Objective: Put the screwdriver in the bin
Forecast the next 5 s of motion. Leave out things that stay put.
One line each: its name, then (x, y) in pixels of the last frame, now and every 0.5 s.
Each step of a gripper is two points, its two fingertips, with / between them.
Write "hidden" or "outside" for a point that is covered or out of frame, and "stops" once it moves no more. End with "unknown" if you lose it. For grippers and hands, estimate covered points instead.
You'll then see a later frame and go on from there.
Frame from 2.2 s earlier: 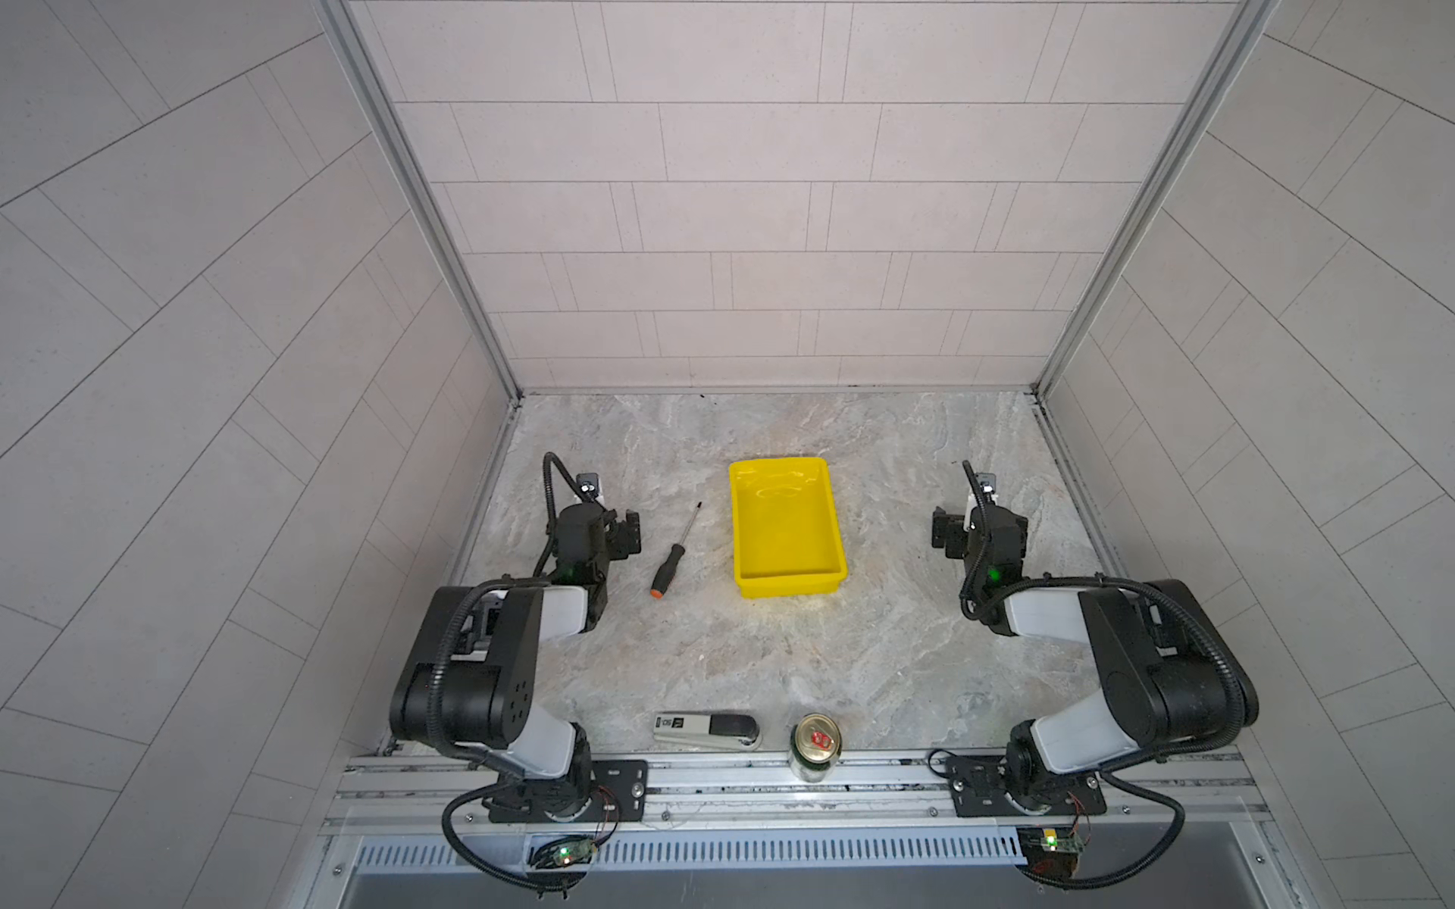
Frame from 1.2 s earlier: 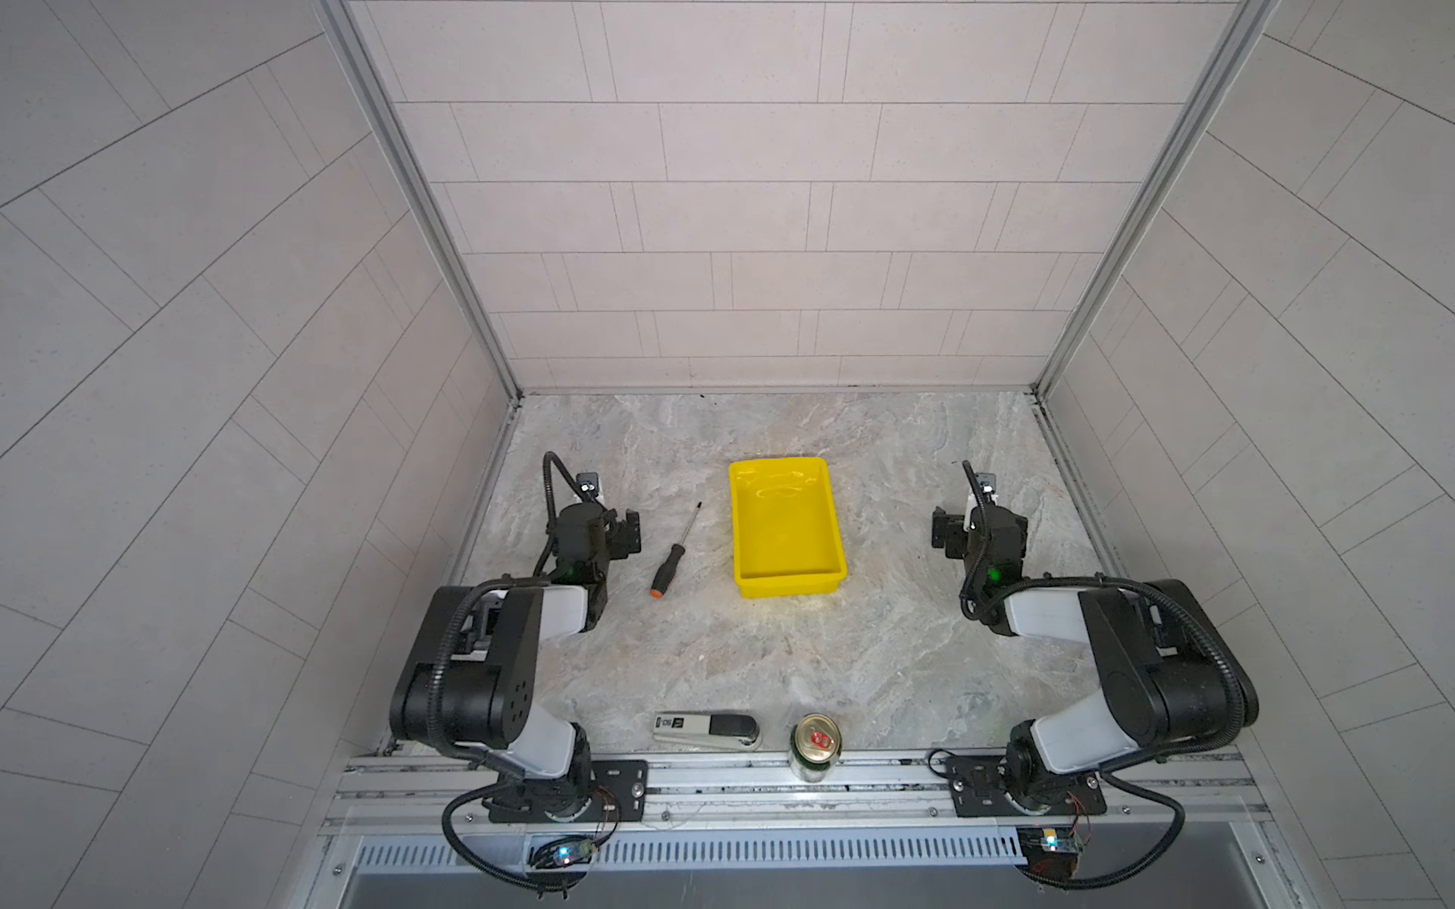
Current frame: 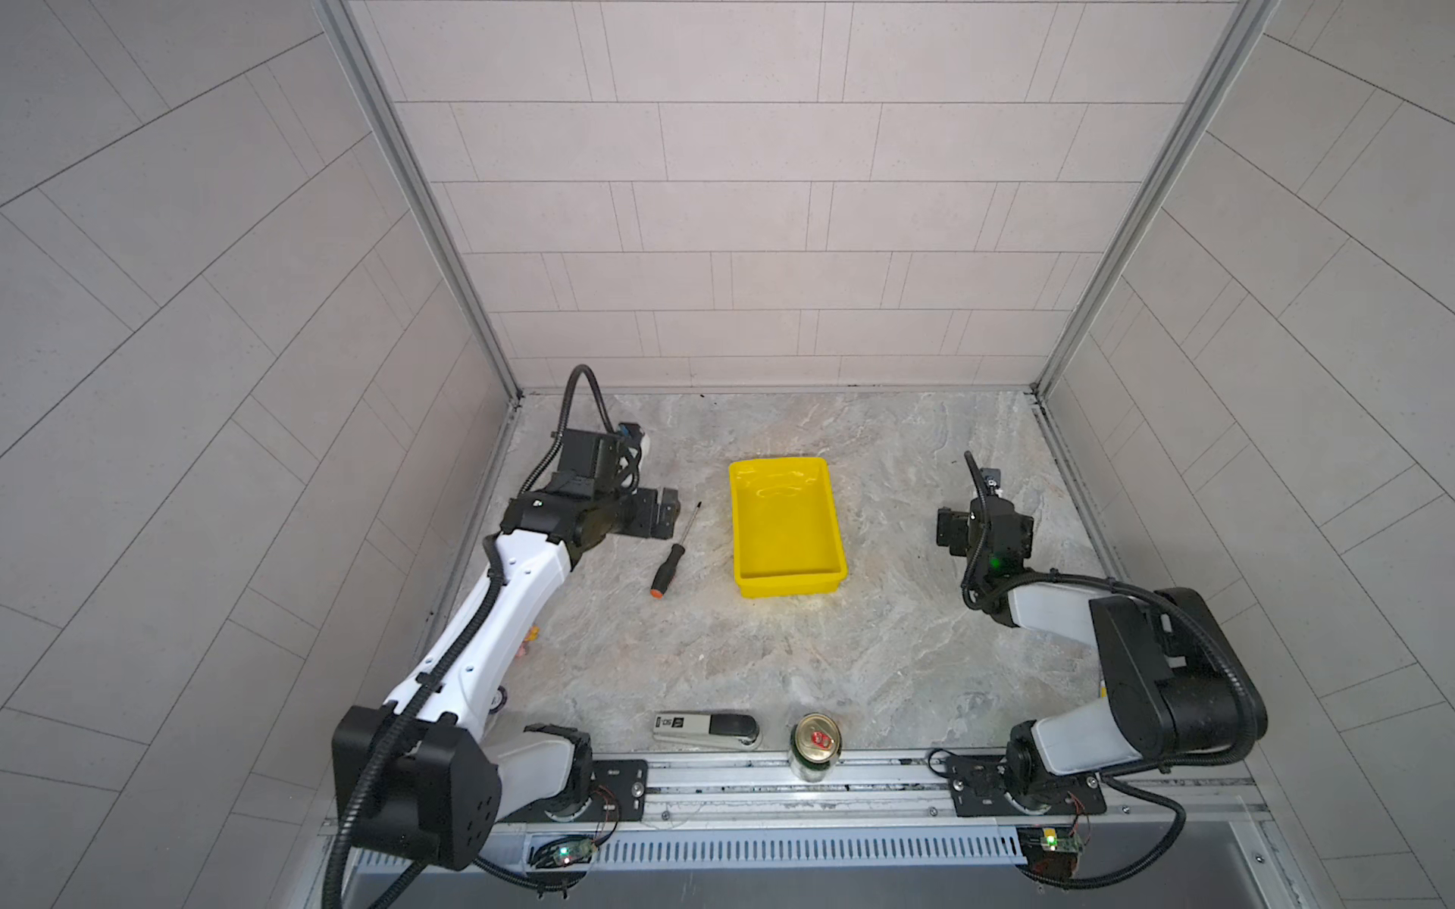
left gripper: (671, 536)/(677, 498) (672, 564)/(679, 525) (673, 579)/(681, 542) (674, 583)/(685, 547) (682, 580)/(693, 545) (689, 573)/(698, 540) (691, 573)/(694, 541) (691, 580)/(675, 554) (690, 585)/(658, 567) stops
right gripper: (939, 543)/(941, 514) (924, 507)/(923, 473) (901, 500)/(894, 466) (872, 510)/(852, 478) (864, 533)/(827, 504) (881, 574)/(831, 547) (905, 594)/(852, 563) (917, 598)/(867, 563) (923, 601)/(875, 564) (930, 607)/(884, 566) (937, 611)/(894, 570)

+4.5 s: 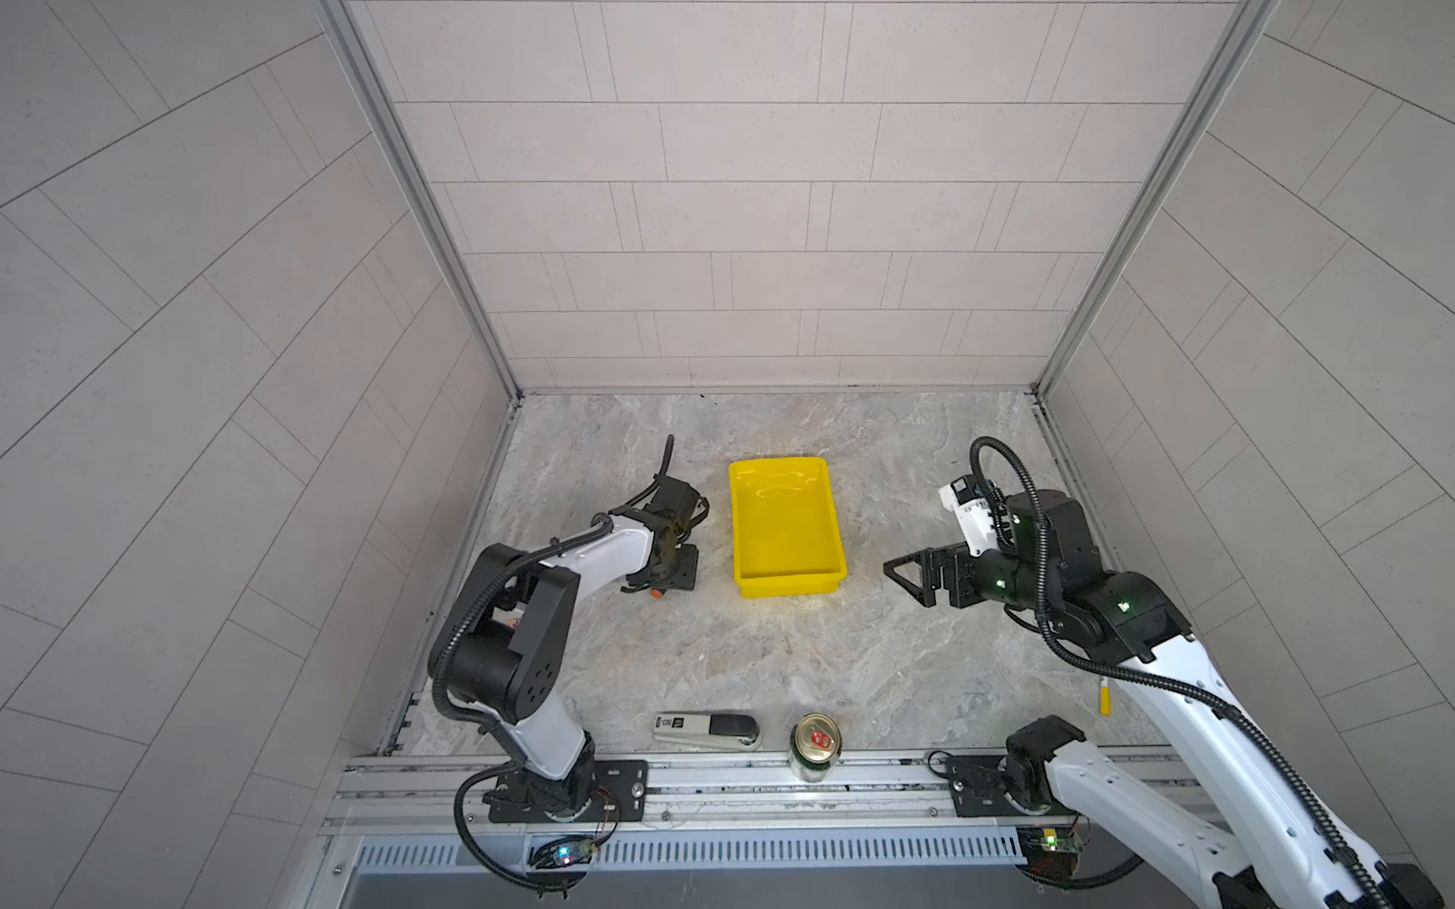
black and orange screwdriver: (675, 552) (680, 552) (684, 554) (691, 558) (691, 556) (700, 526) (754, 520) (783, 522) stops
left gripper: (689, 586)/(652, 575) (687, 582)/(657, 575) (687, 582)/(666, 575) (691, 583)/(673, 576) (691, 579)/(673, 573) (702, 551)/(683, 544) (754, 547)/(736, 539) (782, 549)/(764, 540) stops
right gripper: (930, 607)/(884, 566) (937, 611)/(894, 570) (943, 620)/(903, 577) (954, 629)/(912, 584) (961, 636)/(920, 591) stops

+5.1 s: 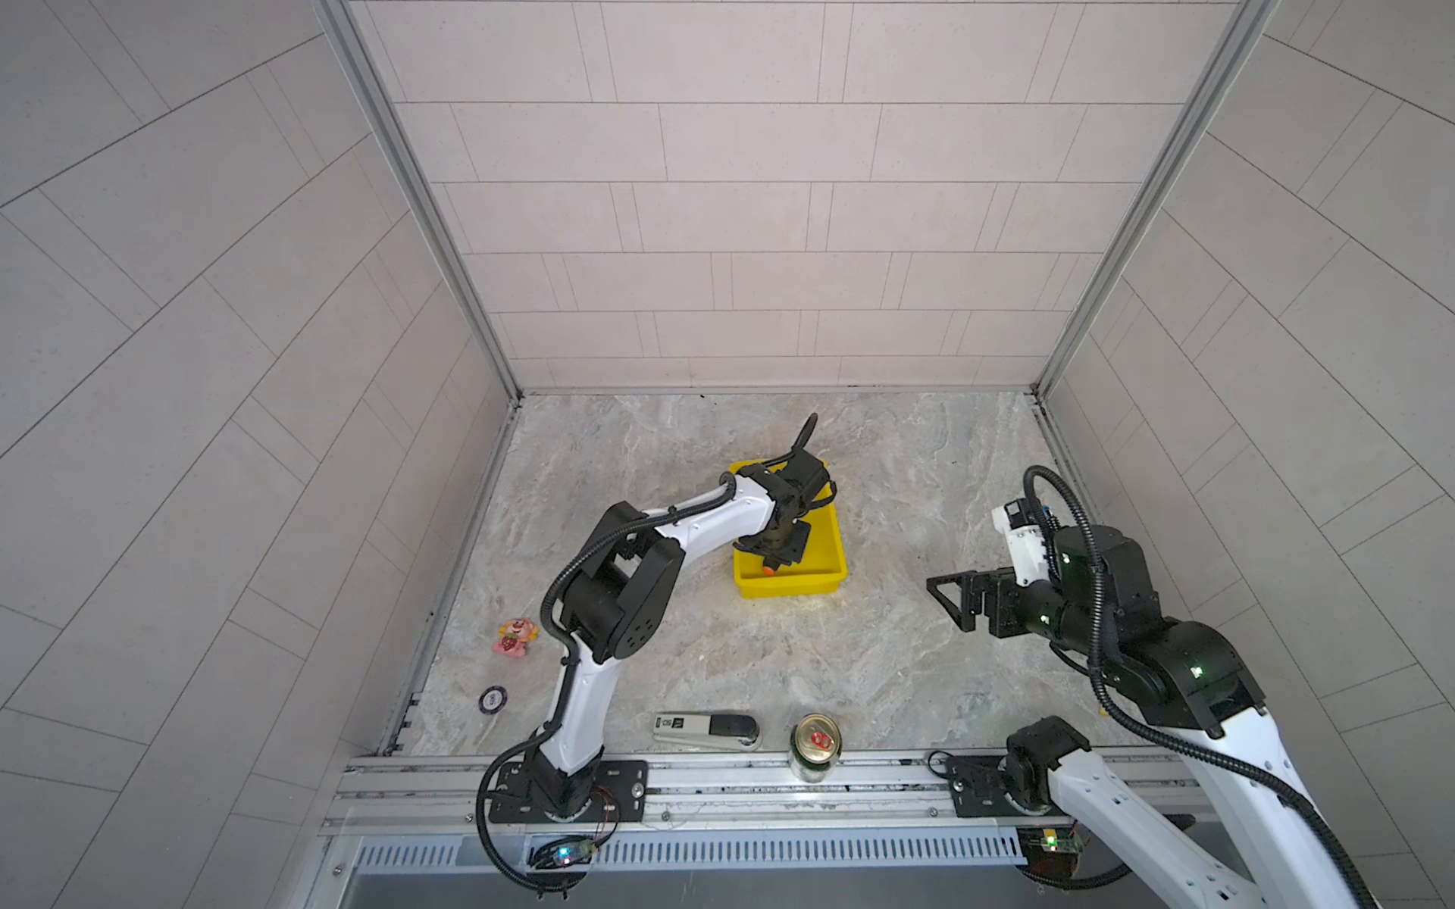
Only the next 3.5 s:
left gripper: (789, 557)/(768, 548) (793, 561)/(762, 548) (772, 553)/(754, 530) (751, 545)/(746, 513) (730, 536)/(739, 495) (697, 544)/(702, 507) (663, 552)/(665, 518) (643, 557)/(643, 525)
right gripper: (966, 629)/(925, 582) (953, 623)/(914, 579) (943, 599)/(909, 558) (934, 576)/(905, 536) (925, 552)/(900, 514) (931, 549)/(916, 514) (936, 545)/(932, 514) (939, 543)/(941, 514)

